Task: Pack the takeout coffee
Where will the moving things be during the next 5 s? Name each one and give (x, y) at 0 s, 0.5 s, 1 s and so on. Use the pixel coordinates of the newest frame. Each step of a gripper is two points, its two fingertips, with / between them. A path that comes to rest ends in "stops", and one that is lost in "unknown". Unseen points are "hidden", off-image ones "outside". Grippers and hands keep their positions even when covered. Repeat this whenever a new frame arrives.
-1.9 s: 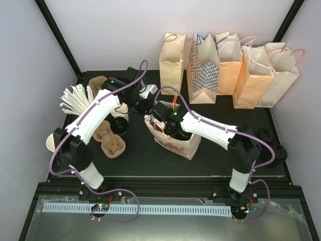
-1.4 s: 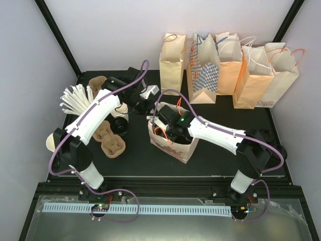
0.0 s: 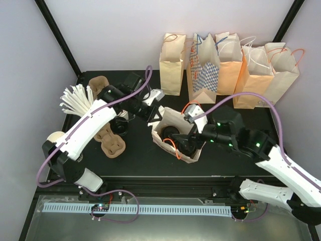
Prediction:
printed paper bag with orange handles: (177, 135) (175, 132) (174, 122) (172, 109) (168, 104) stops
coffee cup with black lid: (170, 134) (167, 127) (169, 122) hidden hidden hidden hidden hidden hidden hidden hidden
coffee cup with black lid: (186, 146) (182, 140) (182, 133) hidden hidden hidden hidden hidden hidden hidden hidden
cup of white wrapped straws: (80, 104) (80, 104) (80, 104) (80, 104) (80, 104) (80, 104) (84, 106) (86, 109) stops
pair of white wrapped straws: (81, 103) (81, 103) (81, 103) (81, 103) (81, 103) hidden hidden (88, 105) stops
robot's left gripper: (161, 118)/(161, 119) (160, 114)/(160, 114) (159, 106)/(159, 106) (157, 86)/(158, 86) (147, 85)/(157, 82) (118, 100)/(137, 100) (83, 105)/(103, 96) (87, 92)/(96, 87) (85, 87)/(92, 84) (88, 91)/(92, 90) (87, 90)/(88, 90)
robot's right gripper: (173, 136)/(184, 119) (177, 132)/(185, 118) (181, 113)/(194, 100) (199, 97)/(213, 92) (200, 105)/(220, 101) (200, 110)/(220, 106) (200, 108)/(218, 108) (201, 111)/(220, 110) (202, 114)/(220, 111) stops

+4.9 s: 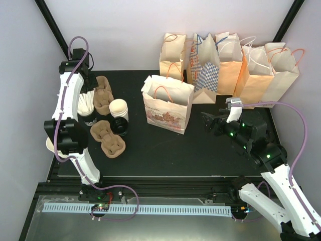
cup of white wrapped straws: (87, 107) (86, 109) (84, 109) (85, 109) (86, 110) (85, 109) (84, 108) (83, 107) (81, 107) stops
pair of white wrapped straws: (87, 104) (86, 106) (85, 108) (89, 110) (95, 113) (116, 100) (133, 92) (143, 91) (154, 91) hidden hidden
robot's left gripper: (88, 90)/(88, 90) (83, 94)/(84, 94) (77, 95)/(77, 95) (77, 101)/(78, 101) (83, 100)/(83, 99) (92, 99)/(92, 98) (109, 75)/(109, 75) (117, 69)/(117, 69) (135, 82)/(135, 82) (149, 82)/(161, 76) (108, 88)/(127, 90)

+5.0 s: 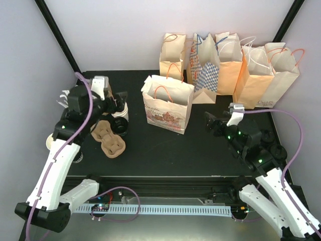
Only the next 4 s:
black paper cup stack: (119, 126) (119, 126) (120, 126) (129, 132) (136, 135) (141, 136) stops
white paper cup stack: (119, 110) (119, 110) (119, 111) (120, 111) (120, 111) (120, 112) (124, 110) (131, 106) (136, 103)
robot's left gripper: (107, 92)/(127, 94) (100, 111)/(120, 113) (93, 110)/(113, 110) (95, 105)/(114, 105) (94, 105)/(113, 105) (88, 107)/(108, 106) (92, 112)/(111, 112) (99, 110)/(117, 111) (98, 110)/(117, 111)
robot's right gripper: (205, 113)/(224, 112) (205, 116)/(225, 113) (221, 111)/(240, 113) (220, 110)/(239, 110) stops

